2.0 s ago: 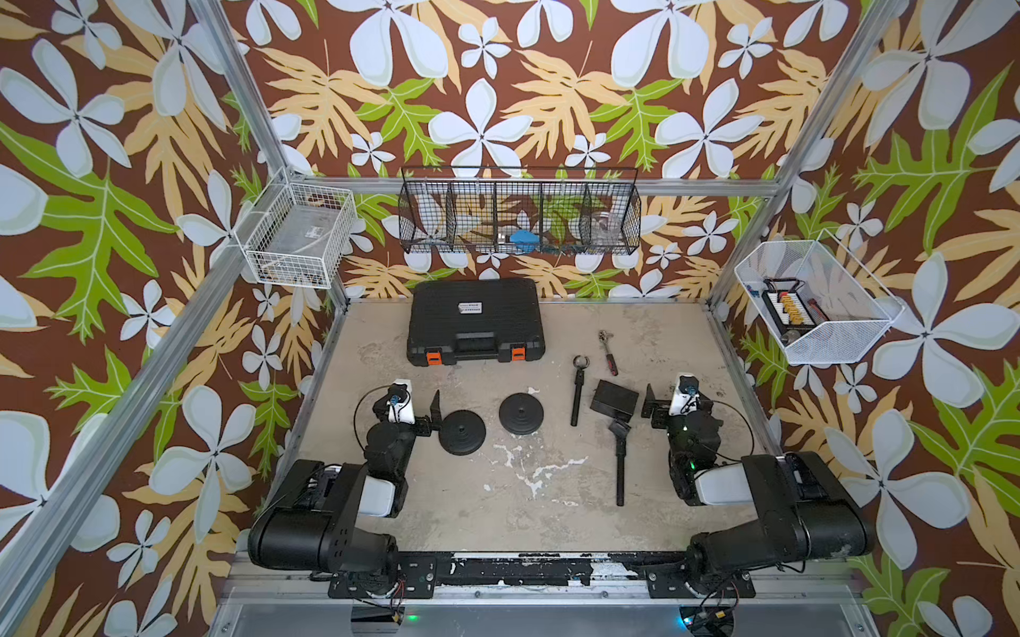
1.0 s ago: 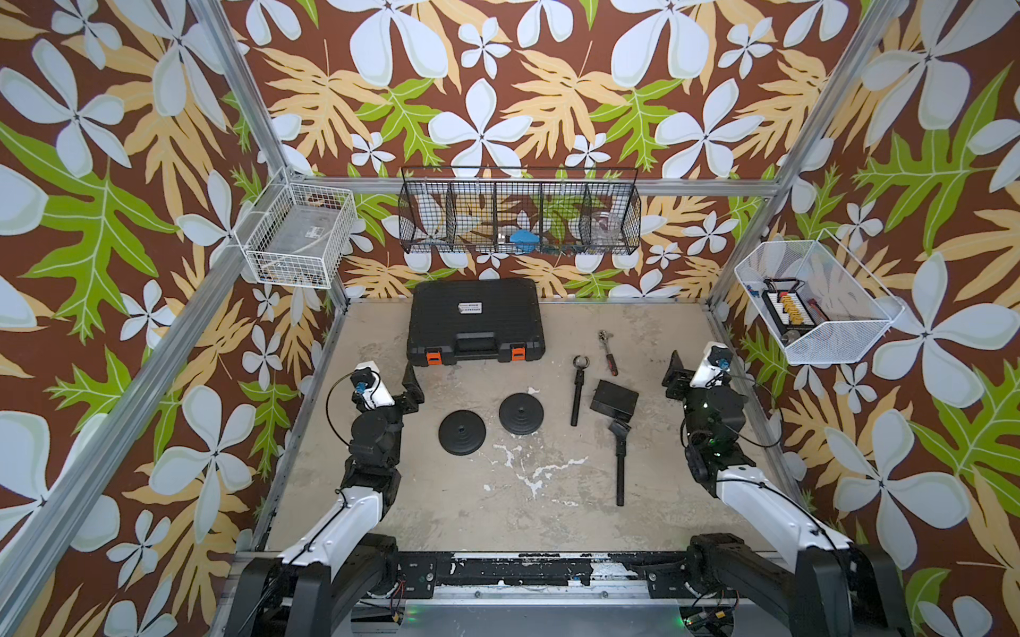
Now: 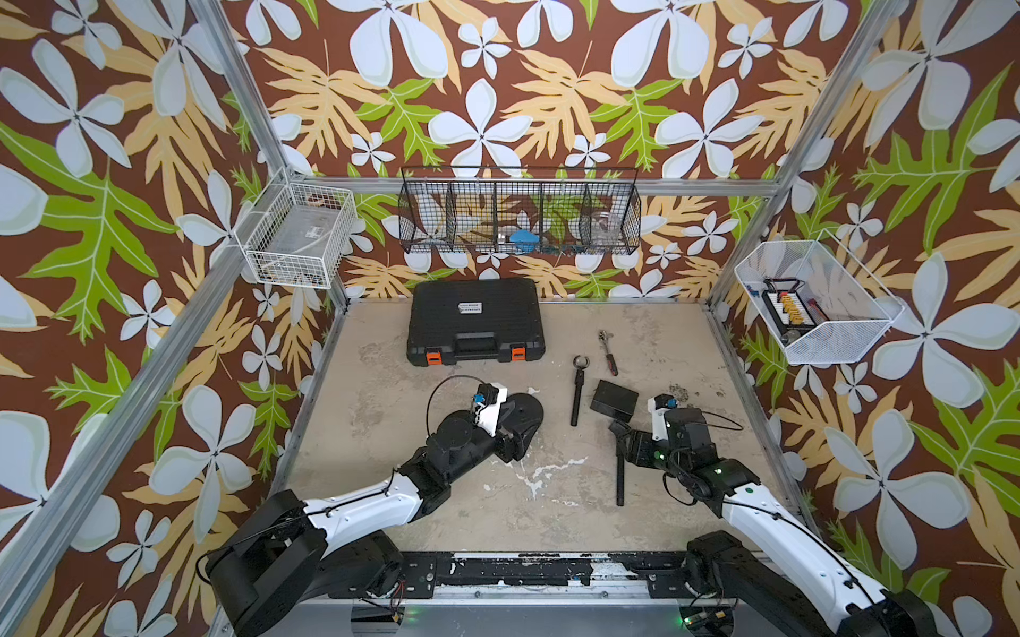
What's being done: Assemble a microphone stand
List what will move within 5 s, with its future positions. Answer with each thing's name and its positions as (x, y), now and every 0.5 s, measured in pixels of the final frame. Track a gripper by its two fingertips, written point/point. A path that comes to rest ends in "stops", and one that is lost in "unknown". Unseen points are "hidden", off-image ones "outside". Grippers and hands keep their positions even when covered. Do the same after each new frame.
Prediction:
black stand pole with mic clip: (620, 460) (620, 460) (620, 460) (615, 437) (593, 401) (558, 404) (551, 409) (547, 414) (541, 410) (535, 405) (533, 403)
robot's left gripper: (516, 406)/(540, 422) (516, 406)/(540, 423) (528, 412)/(550, 430) (536, 416)/(556, 436) (515, 411)/(533, 426) (533, 416)/(543, 435) (544, 428)/(549, 442) (552, 433)/(556, 450) (556, 439)/(557, 444) (536, 412)/(540, 417) (537, 420)/(541, 425)
robot's right gripper: (619, 438)/(641, 442) (617, 447)/(638, 450) (615, 451)/(629, 453) (610, 427)/(617, 428) (590, 392)/(595, 390) (556, 401)/(559, 395) (550, 409)/(553, 402) (545, 415)/(546, 408) (545, 416)/(546, 409) (552, 413)/(564, 388) (544, 422)/(554, 398)

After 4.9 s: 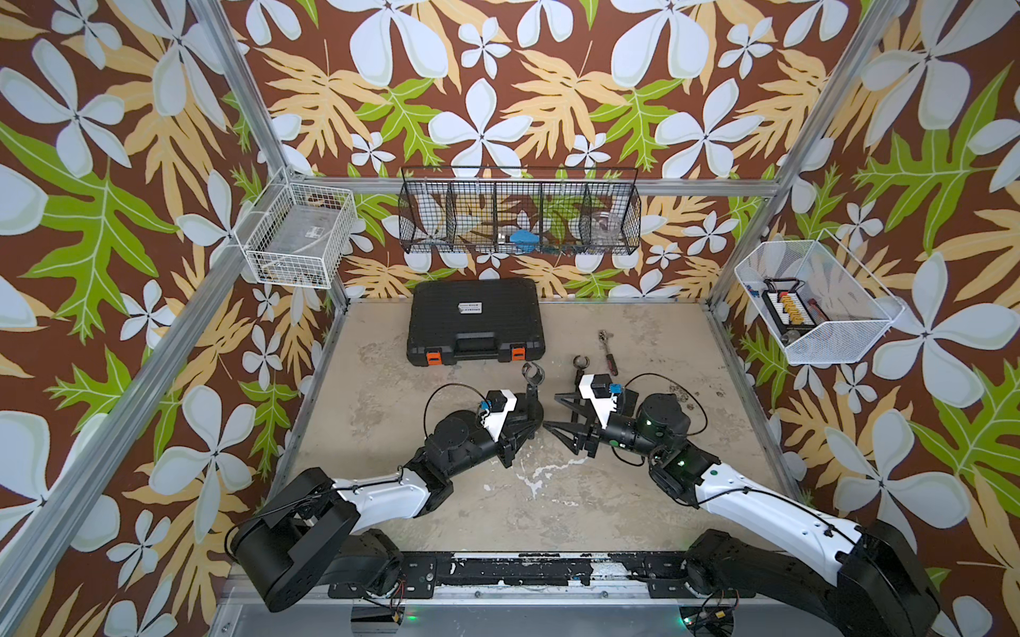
black stand pole with mic clip: (531, 401) (541, 411) (554, 419) (556, 420) (557, 419) (551, 415) (551, 412) (557, 417) (564, 413) (571, 407) (572, 406)
robot's left gripper: (535, 417)/(538, 422) (545, 431)/(547, 437) (554, 441)/(556, 447) (554, 435)/(559, 450) (555, 436)/(560, 449) (551, 437)/(553, 443) (552, 439)/(555, 445) (556, 442)/(558, 449) (543, 420)/(556, 440) (505, 396)/(532, 412) (508, 381)/(535, 393)
robot's right gripper: (544, 421)/(555, 397) (546, 426)/(554, 404) (550, 425)/(553, 412) (553, 424)/(556, 417) (555, 425)/(557, 418) (553, 427)/(560, 404) (550, 428)/(557, 405) (553, 425)/(556, 415) (560, 422)/(563, 415) (570, 410)/(575, 405) (568, 410)/(573, 404)

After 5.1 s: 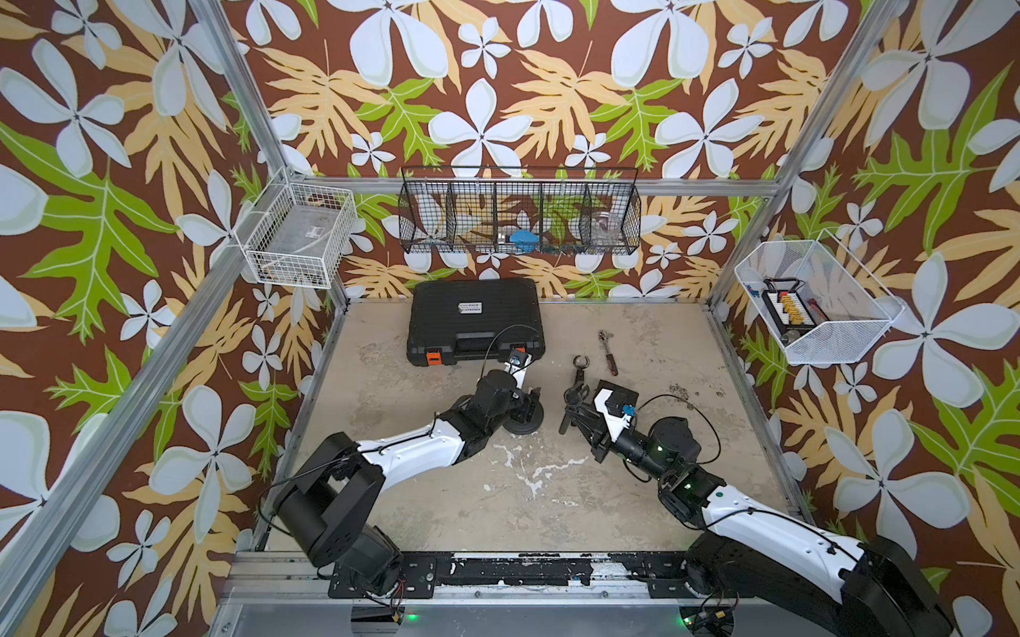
black stand pole with mic clip: (572, 406) (574, 404) (575, 403) (575, 404) (575, 406) (574, 408) (574, 409) (564, 409) (558, 406) (551, 403) (548, 403)
round black stand base: (521, 414) (521, 414) (521, 414) (522, 414) (525, 413) (537, 424) (540, 433) stops
robot's left gripper: (511, 377)/(539, 390) (498, 378)/(525, 387) (498, 395)/(522, 404) (499, 401)/(521, 410) (504, 402)/(524, 411) (521, 413)/(539, 423) (523, 412)/(543, 423) (502, 418)/(523, 430) stops
robot's right gripper: (568, 410)/(573, 404) (571, 407)/(576, 402) (571, 407)/(576, 402) (571, 408)/(576, 402) (572, 407)/(577, 402) (570, 412)/(575, 406) (568, 413)/(573, 407) (559, 412)/(563, 406) (549, 409)/(553, 403) stops

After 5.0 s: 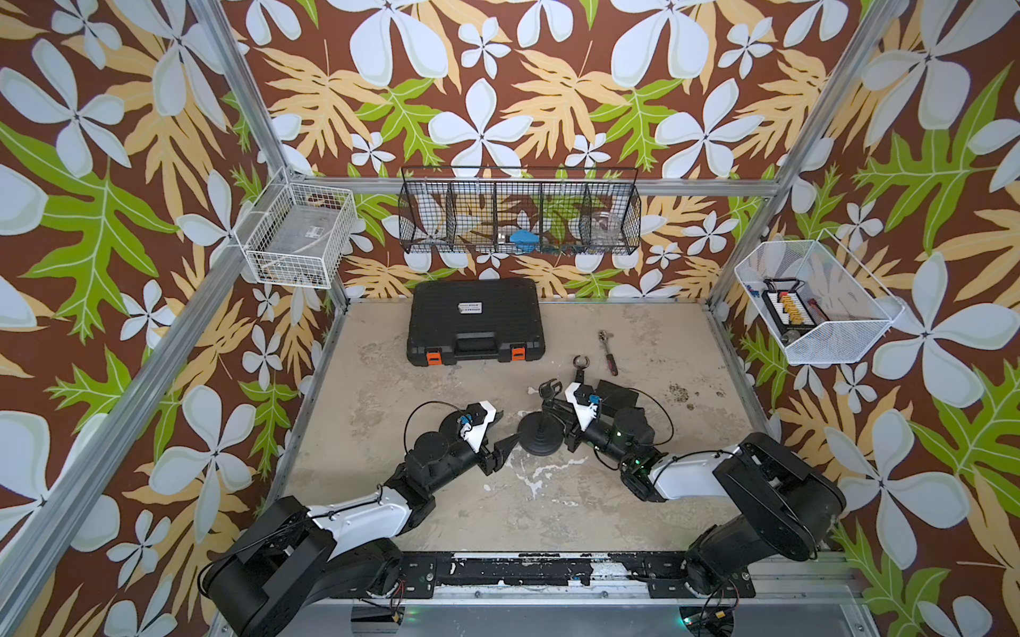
black stand pole with mic clip: (548, 403) (548, 404) (542, 414) (542, 410) (543, 407) (543, 404) (543, 401) (539, 412) stops
robot's left gripper: (504, 415)/(521, 434) (504, 416)/(522, 434) (506, 416)/(523, 436) (506, 417)/(523, 436) (507, 418)/(524, 437) (508, 418)/(525, 437) (509, 418)/(526, 438) (510, 418)/(526, 438) (512, 426)/(526, 444) (522, 427)/(533, 441) (527, 425)/(536, 437)
robot's right gripper: (544, 407)/(549, 402) (545, 409)/(549, 404) (538, 422)/(542, 416) (534, 435)/(537, 429) (539, 406)/(544, 401) (539, 409)/(544, 404) (541, 405)/(545, 400) (536, 417)/(540, 412) (532, 421)/(536, 415) stops

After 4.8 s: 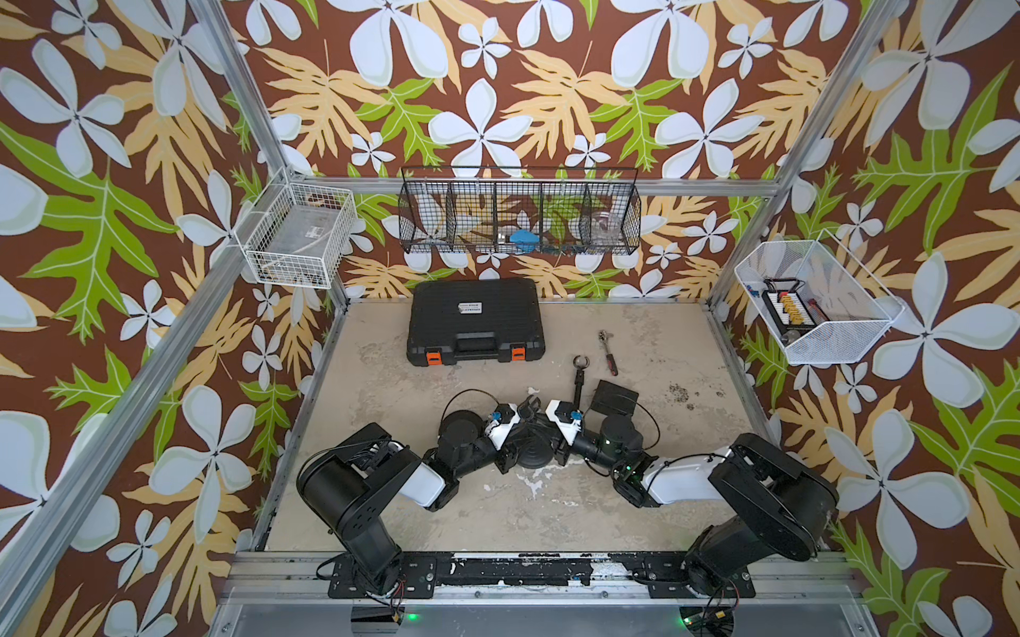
robot's right gripper: (528, 425)/(531, 418) (532, 425)/(536, 419) (532, 423)/(535, 417) (532, 423)/(535, 417) (532, 423)/(535, 417) (532, 423)/(536, 417) (535, 424)/(540, 417) (547, 438)/(559, 421) (545, 430)/(555, 412) (544, 430)/(553, 411) (538, 426)/(544, 409)

